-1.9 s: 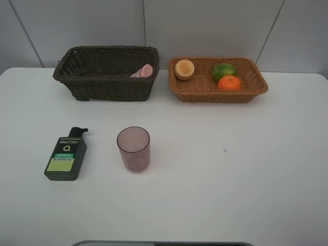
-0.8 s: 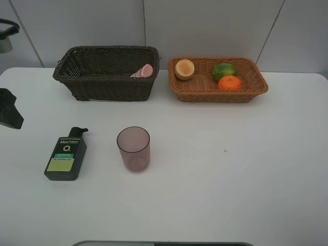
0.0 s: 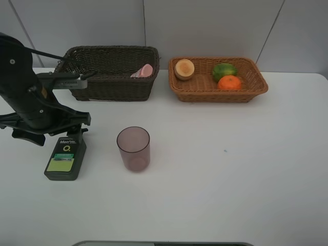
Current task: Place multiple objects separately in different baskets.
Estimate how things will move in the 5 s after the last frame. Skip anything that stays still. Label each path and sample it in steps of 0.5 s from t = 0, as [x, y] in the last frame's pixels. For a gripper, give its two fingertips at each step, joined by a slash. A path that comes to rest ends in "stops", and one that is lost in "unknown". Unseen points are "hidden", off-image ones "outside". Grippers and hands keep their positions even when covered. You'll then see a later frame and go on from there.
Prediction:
dark green pump bottle: [67, 156] [67, 156] [67, 156] [67, 156] [67, 156] [67, 156] [67, 156] [67, 156] [67, 152] [66, 106] [74, 52]
black robot gripper: [42, 146]/[80, 143] [49, 151]/[86, 148] [52, 151]/[87, 148] [53, 148]/[89, 145] [52, 147]/[88, 144] [51, 147]/[87, 144] [52, 154]/[88, 151] [53, 158]/[86, 156] [53, 154]/[86, 153] [51, 105]/[85, 105] [58, 50]/[92, 50]

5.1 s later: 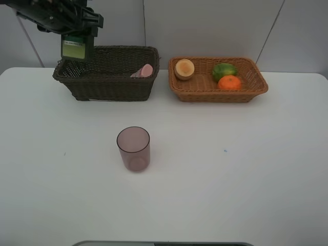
dark green pump bottle: [78, 38] [91, 47] [98, 59] [107, 67] [108, 68] [108, 68] [108, 68] [108, 68] hidden [108, 68] [108, 68]
black robot gripper: [62, 35]/[95, 36] [82, 53]/[104, 52] [87, 63]/[109, 61] [89, 64]/[114, 61] [85, 52]/[109, 51] [73, 34]/[98, 34] [61, 29]/[99, 33] [77, 54]/[115, 61] [90, 83]/[121, 94] [99, 100]/[126, 112] [109, 123]/[128, 134]

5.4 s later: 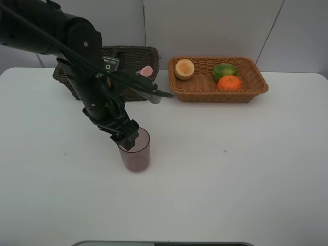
translucent mauve cup: [134, 149] [133, 149] [129, 149] [127, 149] [125, 143] [133, 99] [96, 60] [75, 45] [83, 66] [86, 68] [86, 68]
black robot gripper: [116, 139]/[129, 150] [120, 146]/[132, 153] [120, 147]/[135, 150] [120, 148]/[135, 149] [119, 142]/[133, 143] [124, 97]/[140, 93] [84, 60]/[98, 54] [64, 46]/[76, 40] [70, 64]/[84, 58] [59, 62]/[83, 57] [35, 52]/[68, 49]

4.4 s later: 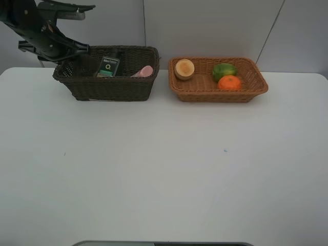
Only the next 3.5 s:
black robot gripper: [64, 64]/[86, 58] [40, 54]/[71, 50] [15, 53]/[42, 51] [0, 68]/[3, 66] outside outside outside outside

